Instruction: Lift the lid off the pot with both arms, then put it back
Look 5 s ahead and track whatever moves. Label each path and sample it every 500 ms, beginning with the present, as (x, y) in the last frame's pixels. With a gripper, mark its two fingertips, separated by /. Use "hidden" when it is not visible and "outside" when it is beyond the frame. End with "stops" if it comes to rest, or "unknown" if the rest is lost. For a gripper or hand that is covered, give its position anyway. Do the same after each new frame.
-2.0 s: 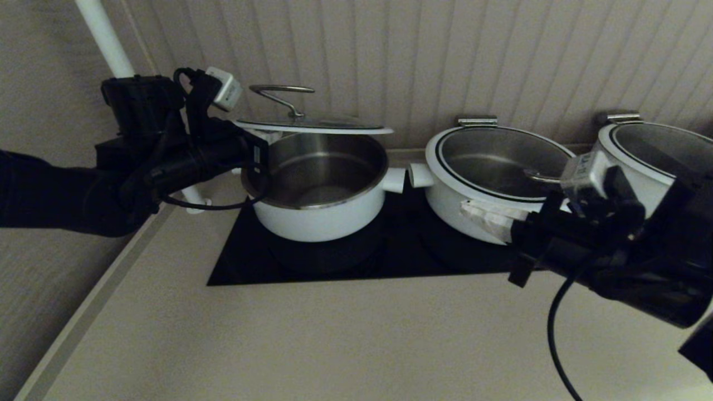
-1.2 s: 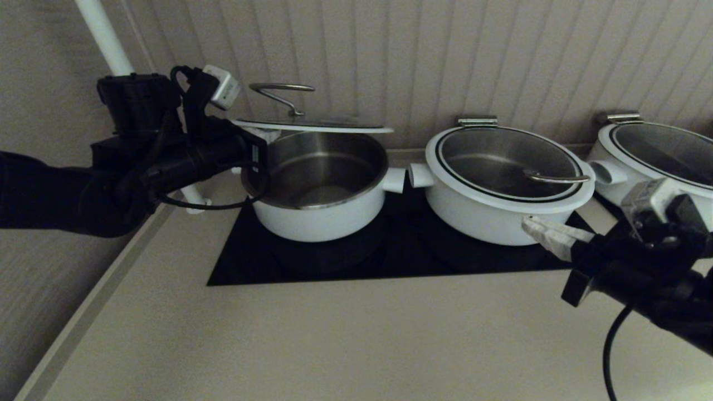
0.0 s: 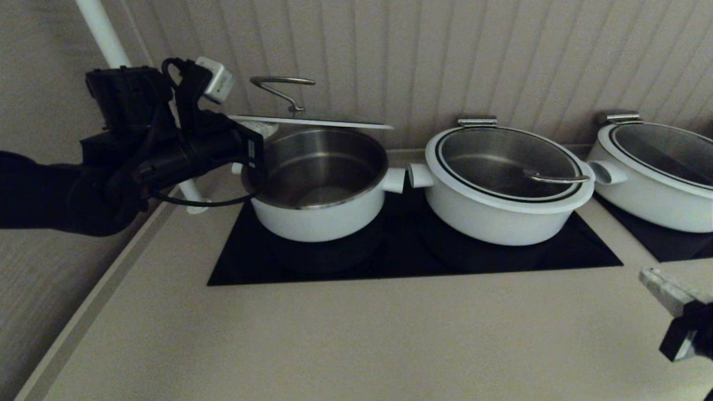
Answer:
robot's left gripper: (276, 121)/(277, 122) (273, 120)/(274, 121) (271, 117)/(272, 118) (268, 116)/(270, 116) (268, 117)/(269, 118) (268, 117)/(269, 118) (266, 114)/(267, 115) (266, 113)/(268, 114) (266, 113)/(268, 114) (266, 112)/(268, 113) (270, 107)/(271, 108)
robot's right gripper: (637, 267)/(639, 266) (672, 307)/(675, 307) (703, 376)/(706, 375) outside outside outside outside stops

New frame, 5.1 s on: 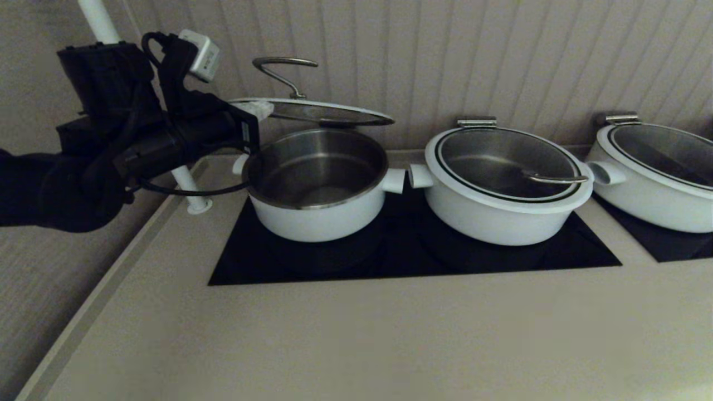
glass pot lid with white rim: (310, 110) (311, 107) (311, 108) (312, 105) (313, 101) (314, 97) (315, 82) (316, 73) (316, 67) (316, 62) (316, 69)
robot's left gripper: (271, 101)/(272, 102) (279, 91)/(281, 91) (281, 94)/(282, 95) (285, 95)/(286, 96) (291, 101)/(292, 102) (291, 86)/(293, 86) (284, 45)/(286, 45) (287, 33)/(289, 33) (285, 20)/(286, 21) (282, 5)/(283, 6) outside

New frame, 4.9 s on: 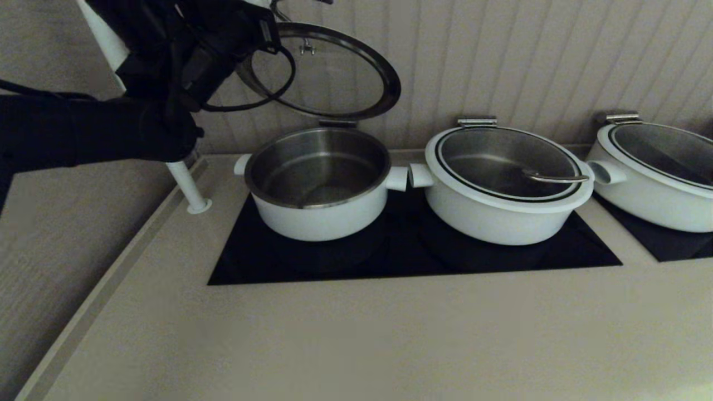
robot's left gripper: outside outside outside outside (259, 3)/(261, 3) (271, 23)/(273, 23) (271, 11)/(272, 12) outside (264, 6)/(265, 6) (272, 16)/(273, 17) (273, 19)/(275, 20)

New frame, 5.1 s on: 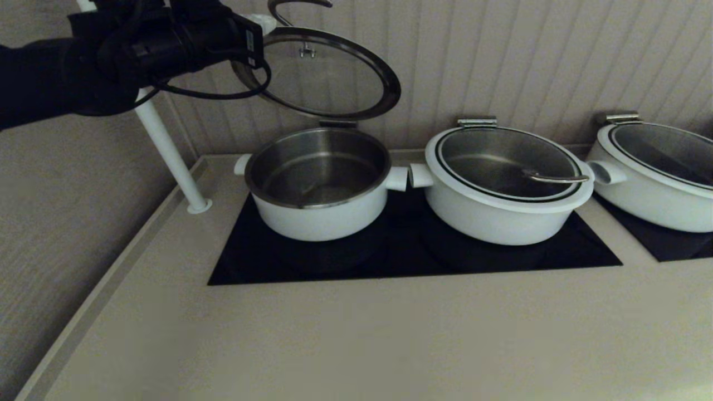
robot's left gripper: (273, 19)/(275, 20) (271, 21)/(273, 22) (267, 36)/(268, 37) outside outside/(273, 1) (276, 14)/(278, 15) (273, 14)/(274, 14) (269, 20)/(271, 20) (269, 22)/(271, 23) (270, 9)/(272, 10) (278, 28)/(280, 29)

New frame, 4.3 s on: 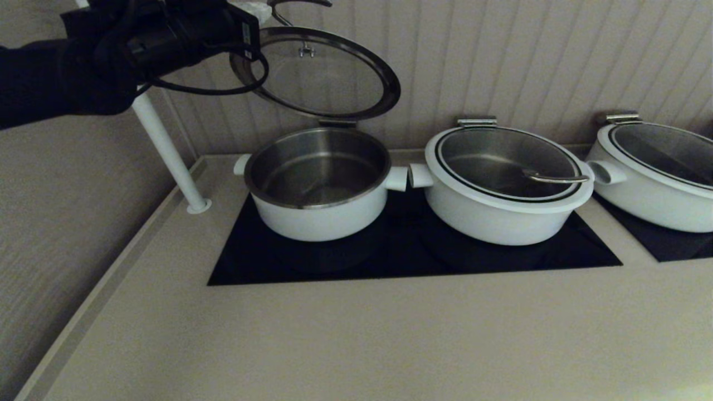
glass pot lid with white rim: (315, 71) (315, 80) (315, 90) (314, 98) (314, 102) (314, 107) (314, 109) (314, 109) (315, 112) (315, 117) (315, 120)
robot's left gripper: (268, 6)/(270, 7) (276, 23)/(278, 24) (282, 42)/(283, 43) (279, 48)/(281, 49) (277, 66)/(278, 67) (276, 80)/(278, 81) (278, 83)/(279, 84) (277, 81)/(279, 82) (278, 86)/(280, 86) (277, 100)/(279, 101) (275, 106)/(276, 107)

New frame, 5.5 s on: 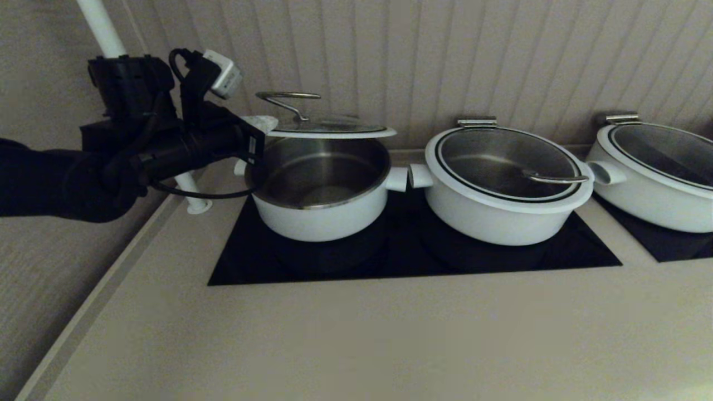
glass pot lid with white rim: (316, 127) (316, 132) (316, 137) (316, 143) (317, 150) (318, 153) (318, 157) (318, 160) (319, 164) stops
robot's left gripper: (276, 119)/(277, 119) (275, 125)/(277, 126) (276, 138)/(277, 139) (275, 146)/(277, 146) (277, 156)/(278, 157) (279, 160)/(280, 160) (280, 169)/(282, 170) (278, 178)/(280, 178) (278, 190)/(279, 190) (276, 200)/(278, 201) (277, 202)/(278, 203)

